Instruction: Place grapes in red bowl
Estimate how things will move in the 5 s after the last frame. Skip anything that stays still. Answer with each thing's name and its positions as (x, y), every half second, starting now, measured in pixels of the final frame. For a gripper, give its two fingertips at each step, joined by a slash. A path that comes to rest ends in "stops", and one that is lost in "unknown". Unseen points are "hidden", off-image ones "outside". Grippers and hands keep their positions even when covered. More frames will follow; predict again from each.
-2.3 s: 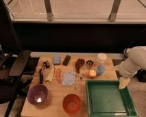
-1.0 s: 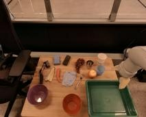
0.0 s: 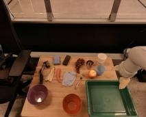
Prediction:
robot's right gripper: (120, 88)/(113, 70) (120, 88)/(112, 70) (117, 83)/(109, 66) (99, 76)/(90, 60) (90, 75)/(80, 61) (91, 72)/(80, 58) (90, 68)/(80, 56) (86, 69)/(78, 58) (84, 69)/(76, 58) (84, 68)/(76, 57) (83, 69)/(75, 59)

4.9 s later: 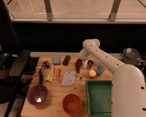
bunch of dark red grapes: (79, 65) (79, 65) (79, 65) (79, 65) (79, 64) (80, 69) (83, 76) (82, 78) (81, 83) (77, 98) (74, 105)
robot's right gripper: (83, 68)/(75, 58) (81, 71)/(74, 62) (79, 68)/(76, 65) (78, 66)/(77, 66) (77, 62)/(77, 61) (80, 68)/(79, 68) (82, 76)/(81, 76) (82, 76)/(81, 75) (80, 82)/(79, 81) (76, 97)/(75, 96) (76, 106)/(68, 99)

